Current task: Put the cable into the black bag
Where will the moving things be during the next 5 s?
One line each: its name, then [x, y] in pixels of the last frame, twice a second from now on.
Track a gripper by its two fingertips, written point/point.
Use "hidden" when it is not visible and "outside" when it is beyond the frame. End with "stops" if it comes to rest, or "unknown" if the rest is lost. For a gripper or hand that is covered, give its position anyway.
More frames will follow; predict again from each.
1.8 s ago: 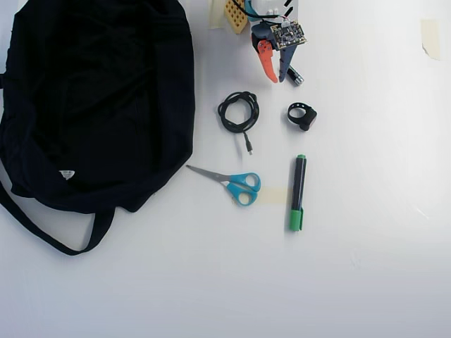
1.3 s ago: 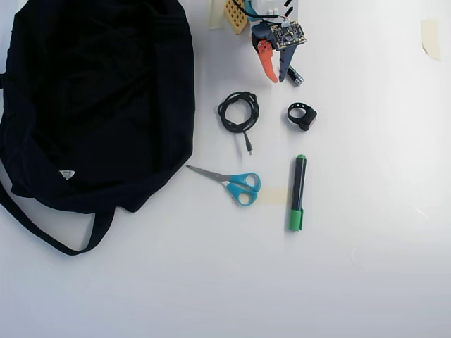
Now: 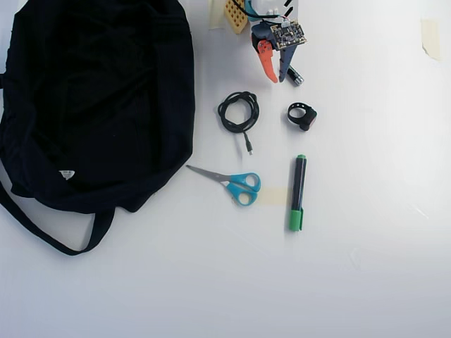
gripper: [283, 82]/[282, 82] [286, 86]/[285, 86] [285, 97]/[285, 97] [269, 137]/[269, 137] [273, 205]/[272, 205] [264, 214]/[264, 214] [264, 204]/[263, 204] [264, 151]/[264, 151] [263, 109]/[263, 109] [263, 102]/[263, 102] [263, 101]/[257, 105]

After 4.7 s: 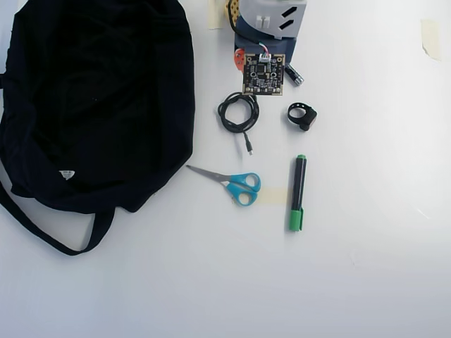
coiled black cable: [239, 115] [239, 115] [239, 115] [239, 115] [239, 115] [239, 115] [242, 114] [253, 109] [257, 104] [265, 93] [252, 86]
gripper: [263, 101]/[263, 101] [262, 99]/[245, 112] [260, 111]/[243, 126] [259, 115]/[244, 130] [250, 124]/[236, 139] [248, 126]/[235, 142] [246, 127]/[236, 140] [246, 128]/[245, 129] [249, 124]/[248, 126] [251, 107]/[249, 109] [248, 101]/[246, 102]

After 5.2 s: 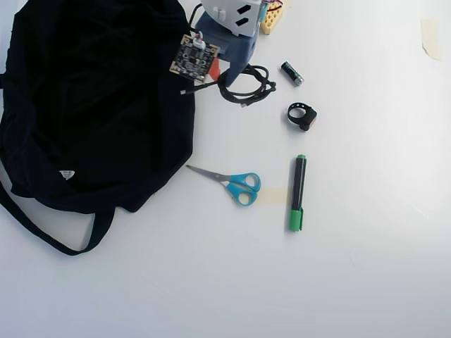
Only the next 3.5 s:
coiled black cable: [241, 85] [174, 69] [100, 67] [105, 70] stops
gripper: [227, 98]/[225, 99] [162, 75]/[160, 75] [96, 71]/[95, 70] [174, 76]/[156, 70] [271, 71]/[271, 71] [271, 84]/[271, 84] [263, 80]/[263, 80] [262, 80]/[262, 80]

